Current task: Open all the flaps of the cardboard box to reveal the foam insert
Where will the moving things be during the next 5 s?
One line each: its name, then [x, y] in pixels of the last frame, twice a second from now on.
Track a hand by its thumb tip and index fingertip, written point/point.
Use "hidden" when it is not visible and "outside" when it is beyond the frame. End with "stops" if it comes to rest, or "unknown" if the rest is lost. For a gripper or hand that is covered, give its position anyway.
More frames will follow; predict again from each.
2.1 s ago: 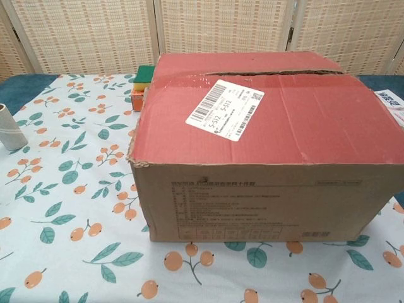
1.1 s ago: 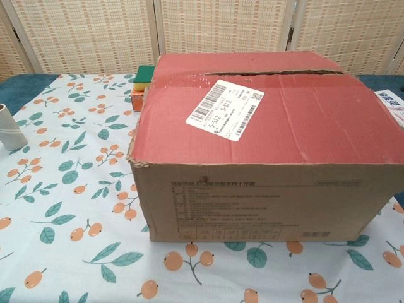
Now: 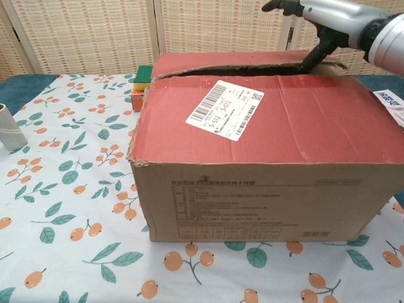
cardboard box with red flaps: [264, 148] [261, 130] [261, 133] [263, 142] [263, 146] [263, 146] [264, 138] [264, 126] [263, 141] [265, 174] [265, 178]
right robot hand: [291, 74]/[263, 9] [269, 27]/[251, 0] outside outside [328, 16]/[300, 3] [334, 49]/[304, 24] [338, 40]/[309, 22] [346, 11]/[322, 0] outside outside [353, 61]/[312, 43]

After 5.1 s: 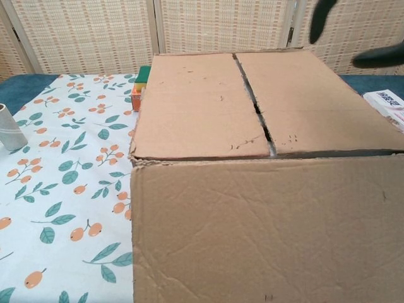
cardboard box with red flaps: [265, 178] [265, 178] [265, 178] [265, 178] [270, 176] [276, 170] [276, 171] [273, 177] stops
left robot hand: outside outside outside outside outside outside outside outside [43, 57]/[68, 80] [156, 54]/[179, 96] [238, 63]/[247, 108]
right robot hand: [353, 61]/[312, 43] [254, 65]/[255, 58] [228, 94]/[244, 87] [232, 113]/[250, 105] [257, 90]/[274, 83] [322, 30]/[339, 34] outside outside outside outside outside

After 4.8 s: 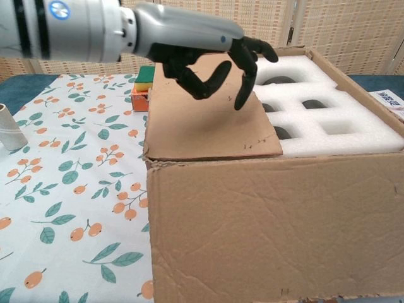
cardboard box with red flaps: [273, 177] [273, 177] [273, 177] [273, 177] [272, 176] [271, 173] [272, 175] [261, 175] [269, 177] stops
left robot hand: [228, 62]/[237, 109] [254, 65]/[263, 106] [253, 69]/[262, 104] [250, 74]/[259, 103] [241, 55]/[252, 79] [221, 19]/[239, 37] outside outside outside outside outside

